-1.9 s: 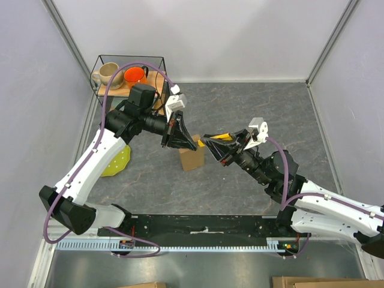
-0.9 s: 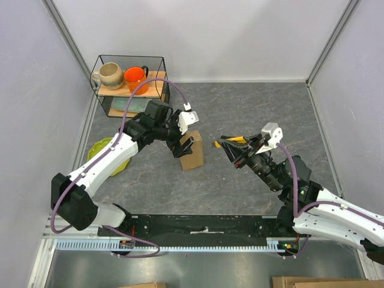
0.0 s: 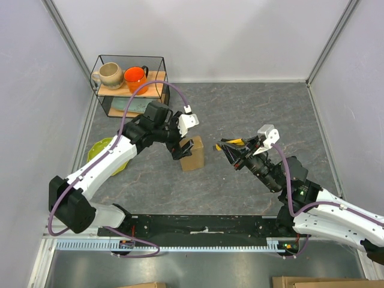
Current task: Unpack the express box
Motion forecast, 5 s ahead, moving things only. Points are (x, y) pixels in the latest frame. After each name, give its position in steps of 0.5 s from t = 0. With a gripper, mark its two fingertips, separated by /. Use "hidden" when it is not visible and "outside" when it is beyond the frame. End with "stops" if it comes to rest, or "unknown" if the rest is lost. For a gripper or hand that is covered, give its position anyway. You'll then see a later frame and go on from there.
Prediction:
brown cardboard box: (192, 154) (192, 154) (194, 151) (196, 151) (197, 154) (197, 156) (197, 158) (197, 159) stops
yellow utility knife: (231, 144) (230, 145) (224, 144) (217, 142) (210, 141) (207, 140) (205, 139) (205, 139) (205, 140) (206, 142) (208, 144)
robot's left gripper: (185, 135)/(192, 153) (187, 141)/(193, 158) (189, 143)/(192, 150) (192, 148)/(194, 153) (192, 151)/(194, 155) (192, 153)/(194, 157) (192, 154)/(193, 158) stops
robot's right gripper: (218, 141)/(221, 139) (218, 142)/(220, 141) (212, 143)/(214, 141) (205, 137)/(208, 136) (202, 135)/(205, 134) (200, 134)/(202, 132) (199, 133)/(202, 132) (201, 134)/(203, 132) (200, 134)/(203, 133) (200, 136)/(203, 134) (203, 140)/(205, 139)

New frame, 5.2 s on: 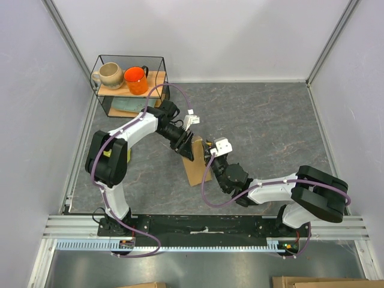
brown cardboard box: (197, 161) (197, 160) (197, 158) (198, 155) stops
yellow utility knife: (208, 145) (209, 151) (209, 155) (211, 155) (214, 155) (216, 156) (217, 155) (217, 155) (216, 154) (216, 156) (218, 161)
robot's left gripper: (190, 156)/(193, 159) (190, 159)/(194, 162) (190, 153)/(194, 157) (192, 149)/(196, 156) (190, 145)/(195, 152) (192, 146)/(196, 154) (192, 146)/(196, 154) (192, 146)/(196, 154) (192, 146)/(196, 154) (190, 144)/(197, 157) (187, 145)/(194, 161)
robot's right gripper: (203, 142)/(205, 141) (205, 149)/(207, 148) (211, 164)/(211, 164) (215, 159)/(215, 158) (214, 163)/(215, 163) (215, 166)/(216, 165) (218, 163)/(219, 163) (217, 163)/(217, 163) (216, 164)/(216, 164) (216, 163)/(217, 163) (218, 170)/(218, 170)

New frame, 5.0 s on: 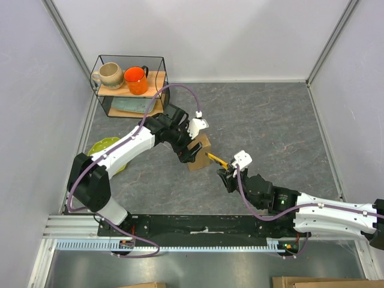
yellow utility knife: (218, 161) (212, 164) (209, 165) (208, 166) (210, 164) (205, 172) (204, 178) (209, 174) (213, 166) (215, 160) (215, 160)
robot's left gripper: (187, 145)/(194, 160) (189, 142)/(191, 163) (194, 160)/(191, 179) (195, 167)/(195, 168) (192, 169)/(192, 169) (188, 180)/(188, 180) (187, 183)/(187, 183) (195, 173)/(195, 173) (199, 171)/(199, 171) stops
robot's right gripper: (218, 170)/(218, 170) (212, 173)/(212, 173) (208, 175)/(209, 174) (206, 176)/(206, 176) (214, 182)/(221, 173) (208, 176)/(217, 161) (206, 184)/(213, 169) (211, 184)/(220, 169) (198, 172)/(205, 161) (201, 162)/(206, 155) (197, 160)/(201, 155)

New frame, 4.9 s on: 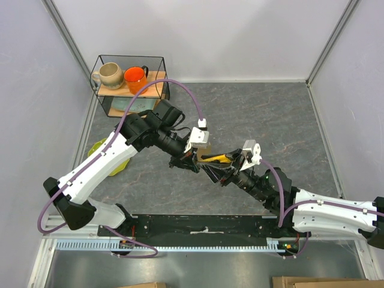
yellow utility knife: (215, 160) (214, 160) (214, 160) (214, 160) (229, 152) (235, 149) (228, 149) (219, 148) (215, 139) (213, 137) (212, 138)
robot's left gripper: (200, 171)/(200, 171) (199, 171)/(199, 171) (199, 173)/(199, 173) (199, 169)/(198, 175) (194, 137)/(198, 157) (193, 129)/(200, 148) (193, 136)/(199, 154) (191, 137)/(194, 143) (193, 147)/(195, 151) (193, 150)/(194, 154) (193, 151)/(194, 155)
robot's right gripper: (197, 162)/(201, 156) (198, 159)/(199, 157) (197, 161)/(198, 159) (197, 160)/(198, 158) (218, 146)/(220, 145) (222, 146)/(224, 145) (222, 146)/(225, 145) (214, 145)/(216, 144) (208, 132)/(210, 131) (204, 132)/(206, 131) (203, 133)/(205, 132)

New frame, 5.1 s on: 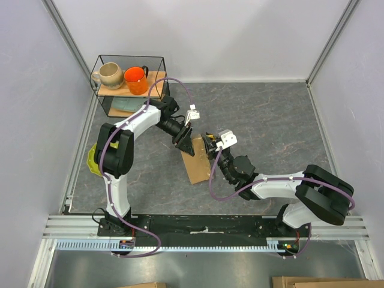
brown cardboard box: (196, 159) (196, 159) (196, 159) (197, 160) (198, 161) (198, 163) (198, 167) (197, 171) (196, 173) (194, 174) (189, 177)
yellow utility knife: (211, 138) (211, 139) (211, 140) (212, 141) (214, 142) (216, 145) (216, 150) (215, 155) (213, 157) (213, 158) (212, 164)
robot's left gripper: (193, 151)/(194, 155) (193, 151)/(195, 155) (193, 151)/(194, 155) (192, 151)/(194, 155) (192, 152)/(195, 155) (192, 153)/(195, 158) (191, 156)/(196, 160) (191, 159)/(196, 163) (191, 162)/(196, 165) (191, 162)/(195, 166) (189, 165)/(194, 169)
robot's right gripper: (203, 133)/(205, 132) (203, 135)/(205, 134) (203, 136)/(205, 135) (203, 137)/(205, 136) (204, 139)/(206, 138) (205, 143)/(207, 142) (206, 147)/(208, 147) (206, 153)/(208, 152) (205, 156)/(207, 155) (205, 157)/(207, 157) (203, 165)/(205, 164)

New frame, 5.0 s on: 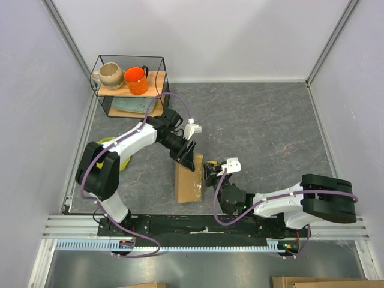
brown cardboard box: (189, 178) (185, 172) (186, 153) (179, 148) (172, 157) (175, 155) (179, 153) (185, 160) (192, 168) (194, 171) (194, 171)
yellow utility knife: (212, 163) (206, 167) (207, 143) (207, 137) stops
robot's left gripper: (189, 165)/(194, 168) (188, 155)/(194, 159) (189, 135)/(195, 141) (182, 133)/(188, 141) (175, 144)/(180, 152) (173, 153)/(178, 160) (180, 140)/(185, 149) (189, 158)/(190, 168) (198, 160)/(199, 172) (194, 159)/(197, 180) (191, 152)/(196, 174)
robot's right gripper: (204, 163)/(206, 163) (202, 185)/(202, 185) (209, 182)/(209, 182) (227, 156)/(231, 155) (203, 143)/(212, 140) (202, 146)/(207, 144) (203, 140)/(210, 137) (217, 130)/(229, 128) (210, 136)/(221, 132) (208, 141)/(220, 136) (210, 140)/(217, 137)

